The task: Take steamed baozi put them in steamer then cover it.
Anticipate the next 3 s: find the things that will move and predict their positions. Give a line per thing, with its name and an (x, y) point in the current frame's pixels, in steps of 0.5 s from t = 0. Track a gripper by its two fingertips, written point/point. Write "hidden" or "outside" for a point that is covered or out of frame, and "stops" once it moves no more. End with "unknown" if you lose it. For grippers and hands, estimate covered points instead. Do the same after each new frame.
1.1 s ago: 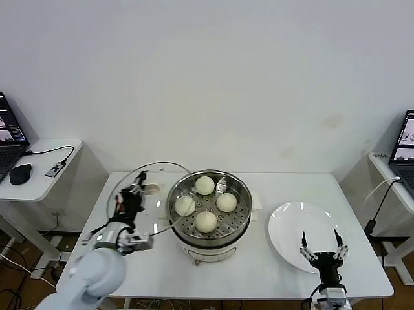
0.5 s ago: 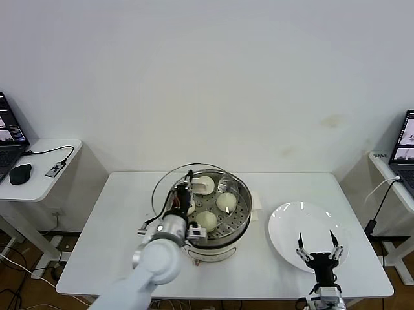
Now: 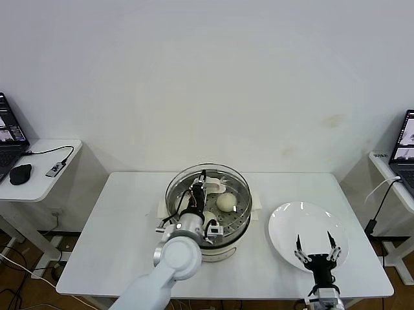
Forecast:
robot's left gripper: (206, 169)/(206, 171) (208, 173)/(208, 175) (208, 176)/(208, 178) (208, 176)/(208, 178) (203, 174)/(207, 187) (168, 190)/(189, 208) (128, 227)/(159, 231)
robot's right gripper: (328, 231)/(299, 234) (326, 232)/(298, 235) (325, 233)/(297, 236) (324, 233)/(296, 236) (322, 234)/(295, 237) (315, 233)/(288, 237) (310, 243)/(283, 249)

